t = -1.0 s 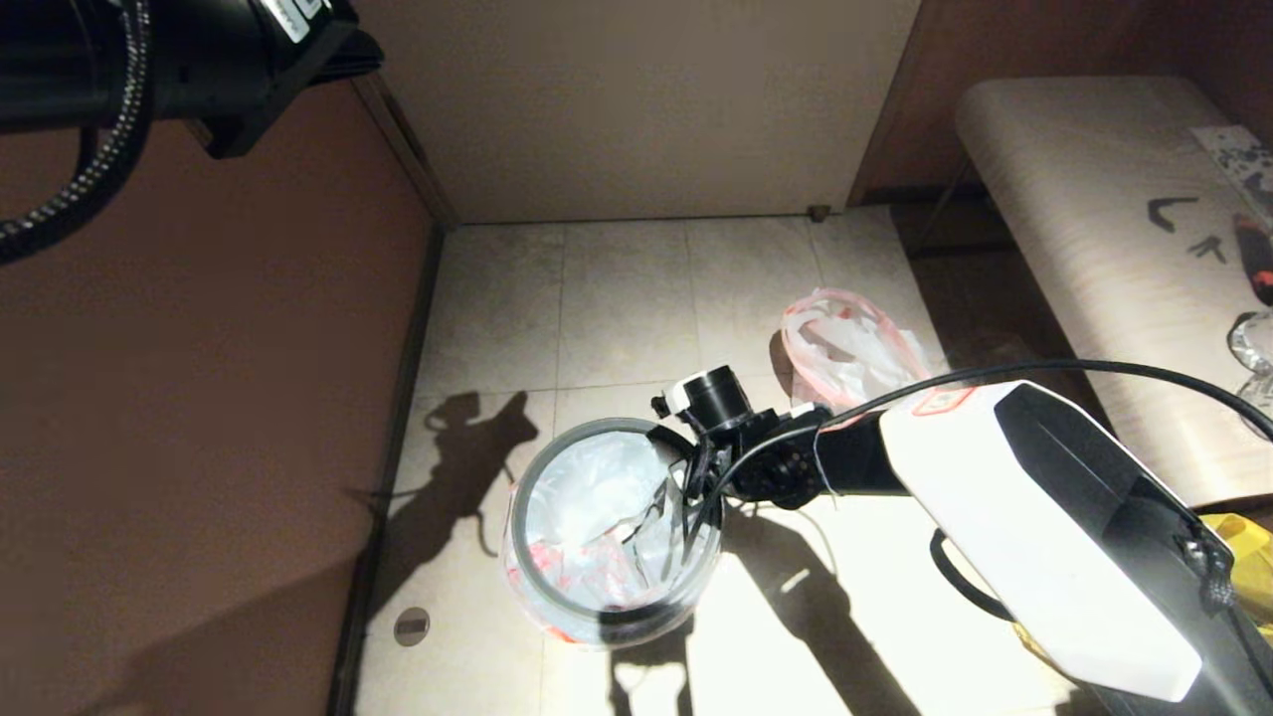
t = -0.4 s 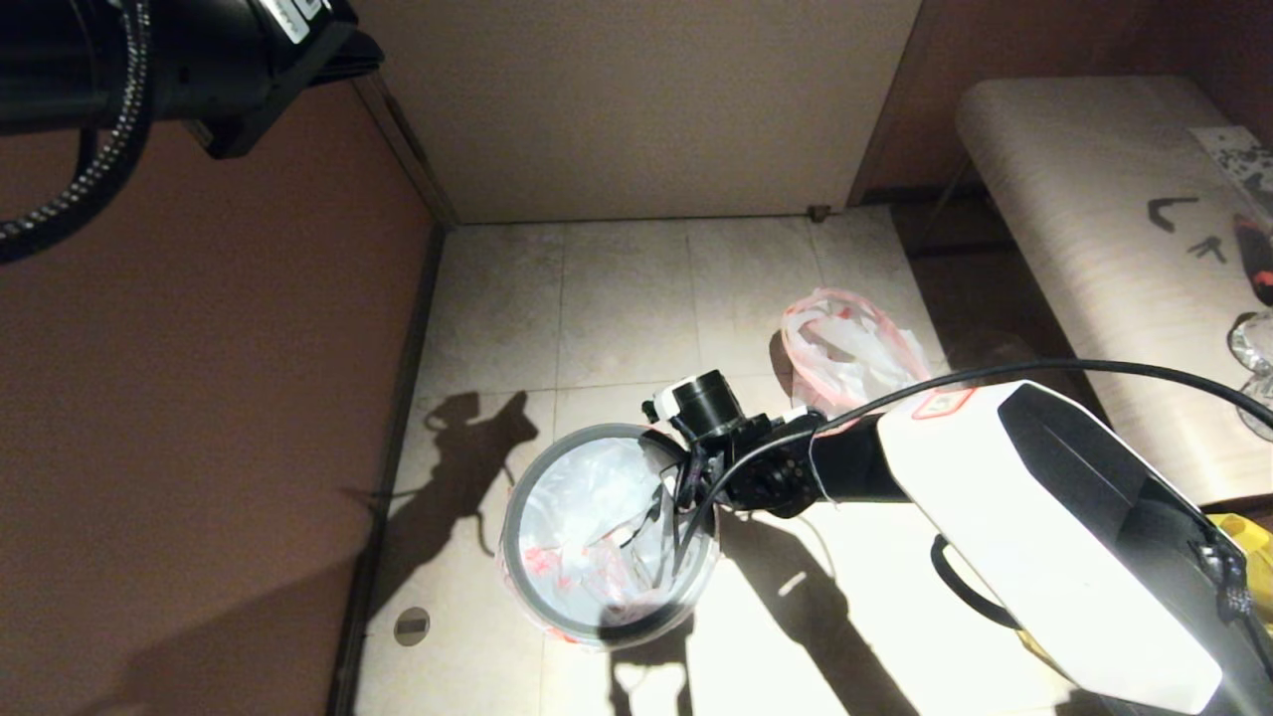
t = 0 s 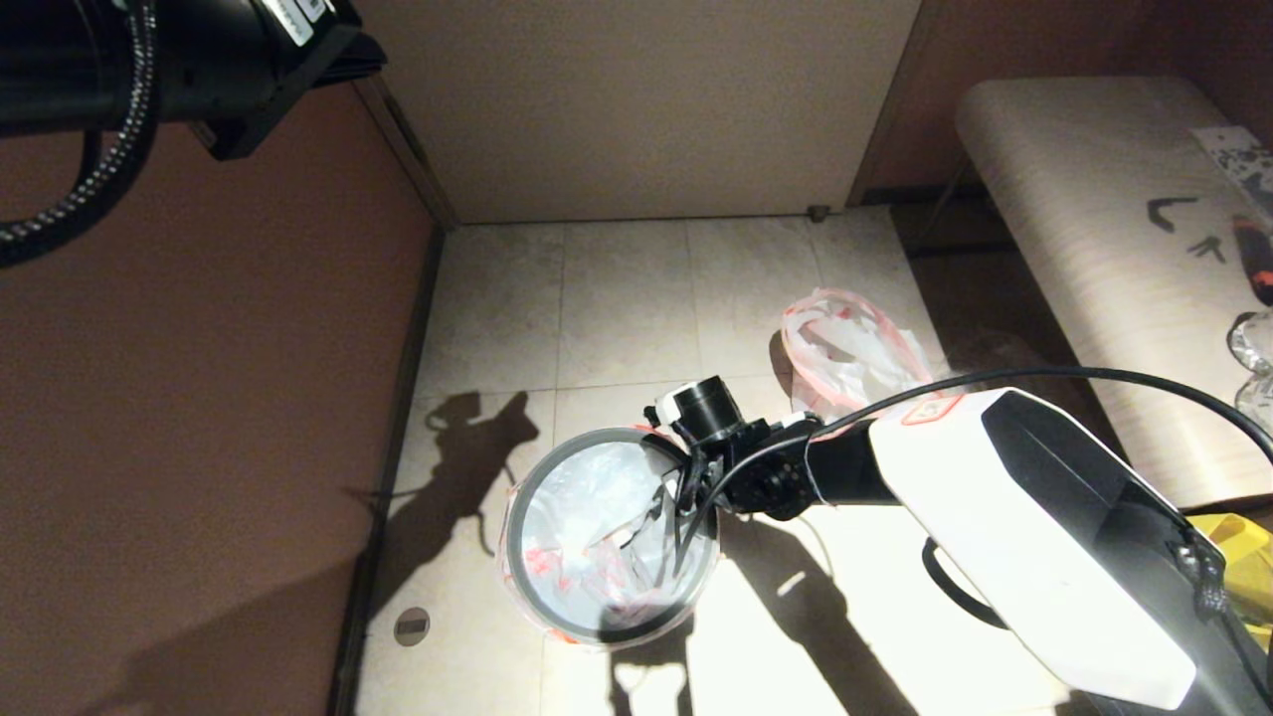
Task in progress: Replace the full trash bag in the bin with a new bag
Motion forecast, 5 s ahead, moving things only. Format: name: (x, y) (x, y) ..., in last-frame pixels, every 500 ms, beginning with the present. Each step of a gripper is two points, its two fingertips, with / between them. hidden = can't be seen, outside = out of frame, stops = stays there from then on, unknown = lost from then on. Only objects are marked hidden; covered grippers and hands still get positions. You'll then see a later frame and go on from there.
grey bin rim ring: (609, 533) (609, 533) (609, 533) (609, 533) (605, 536) (595, 542) (587, 546) stops
round bin with white liner: (611, 543) (611, 543) (611, 543) (611, 543) (606, 544) (596, 547) (587, 550) stops
robot's left gripper: (380, 62)/(382, 60) (381, 63)/(383, 61) (462, 204)/(463, 203) (514, 471)/(516, 470) (525, 554)/(526, 553) (532, 593)/(534, 593) (531, 607)/(532, 606) (537, 548)/(539, 547) (466, 433)/(468, 433) (359, 426)/(361, 426) (192, 473)/(195, 473)
robot's right gripper: (698, 465)/(701, 464) (692, 470)/(707, 461) (674, 473)/(726, 449) (697, 484)/(698, 484) (696, 475)/(697, 475) (695, 473)/(696, 473) (698, 469)/(700, 469) (706, 443)/(707, 442) (844, 377)/(845, 377) (977, 356)/(979, 355) (1091, 398)/(1093, 398)

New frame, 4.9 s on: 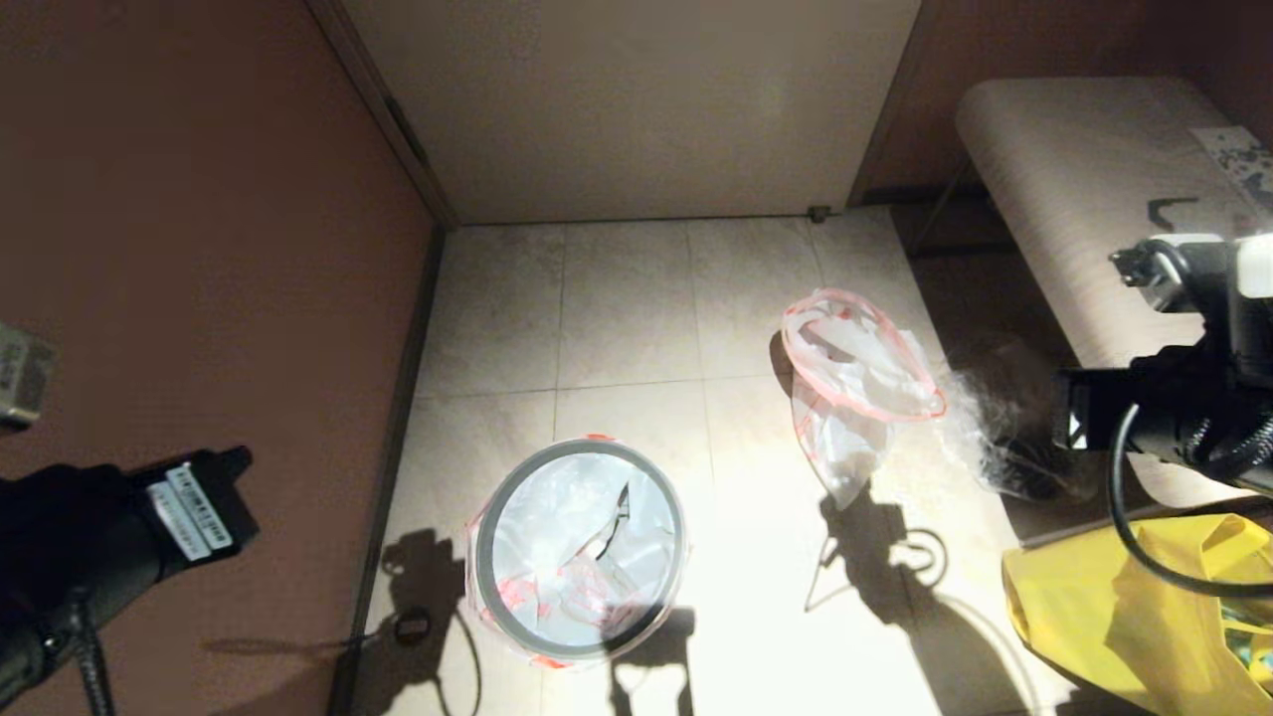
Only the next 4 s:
robot's left gripper: (238, 455)/(241, 455) (19, 492)/(22, 491) outside outside outside outside outside outside outside
robot's right gripper: (1062, 382)/(1064, 382) (1183, 452)/(1186, 452) outside outside outside outside outside stops

